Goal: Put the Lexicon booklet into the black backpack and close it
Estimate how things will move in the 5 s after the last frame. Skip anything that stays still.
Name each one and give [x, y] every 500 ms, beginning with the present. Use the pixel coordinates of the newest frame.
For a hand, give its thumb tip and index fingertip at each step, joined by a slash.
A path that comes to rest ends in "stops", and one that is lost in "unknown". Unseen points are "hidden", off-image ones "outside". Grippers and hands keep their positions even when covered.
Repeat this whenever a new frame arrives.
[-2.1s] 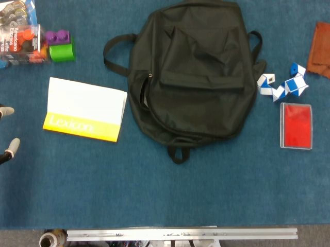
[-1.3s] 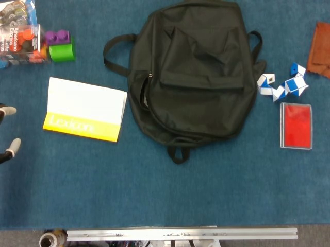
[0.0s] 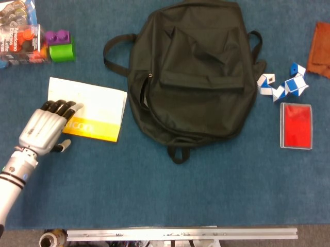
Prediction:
white and yellow Lexicon booklet: [84, 110] [86, 110] [87, 108] [88, 98] [84, 88] [79, 82] [75, 93] [79, 103] [80, 109] stops
left robot hand: [69, 142]/[81, 105] [75, 136]/[87, 101] [79, 132]/[87, 99] [82, 121]/[85, 97] [77, 111]/[78, 95] [69, 107]/[68, 94] [63, 120]/[61, 107] [65, 131]/[66, 118] [66, 137]/[68, 124] stops
right robot hand: outside outside outside outside outside outside [279, 136]/[273, 109] [238, 144]/[227, 114] [211, 144]/[197, 110] [199, 129]/[186, 98] [194, 108]/[184, 86]

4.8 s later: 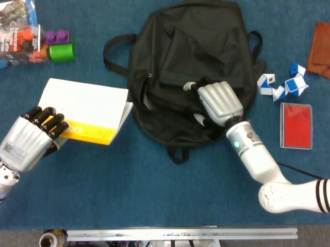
white and yellow Lexicon booklet: [80, 111] [85, 112] [91, 114] [100, 114] [109, 114] [123, 117] [141, 118] [151, 116] [159, 115] [154, 104] [157, 97]
black backpack: [191, 76] [191, 75] [187, 74] [182, 73] [172, 74] [166, 75] stops
left robot hand: [67, 138]/[68, 126] [70, 139]/[71, 127] [75, 140]/[76, 128] [83, 139]/[84, 128] [92, 139]/[93, 128] [105, 141]/[107, 130] [123, 141]/[126, 131] [135, 139]/[139, 130] [141, 135]/[147, 126] [135, 121]/[141, 110] [140, 116]/[146, 101]
right robot hand: [195, 115]/[185, 88] [189, 94]/[181, 80] [175, 68]/[168, 54] [163, 48]/[157, 36] [155, 50]/[149, 38] [150, 50]/[144, 38] [152, 47]/[145, 35] [154, 43]/[148, 32] [156, 42]/[150, 31] [160, 41]/[153, 30] [160, 39]/[154, 28]

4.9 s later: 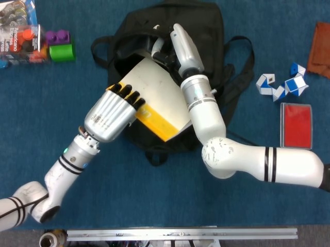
white and yellow Lexicon booklet: [156, 98] [163, 92] [166, 87] [173, 91] [173, 85] [169, 92] [169, 92] [168, 95] stops
left robot hand: [137, 116]/[143, 102] [150, 114]/[157, 99] [155, 111]/[162, 97] [164, 110]/[171, 97] [160, 102]/[167, 89] [141, 98]/[149, 82] [113, 114]/[120, 94] [84, 125]/[89, 97] [78, 124]/[82, 95] [76, 122]/[79, 92] [73, 120]/[77, 89]
right robot hand: [161, 39]/[155, 28] [159, 40]/[153, 29] [156, 40]/[150, 28] [156, 40]/[150, 28] [155, 41]/[149, 30] [156, 42]/[150, 30] [161, 42]/[155, 30] [158, 54]/[151, 44] [147, 87]/[146, 41] [145, 97]/[143, 49] [153, 121]/[143, 66]

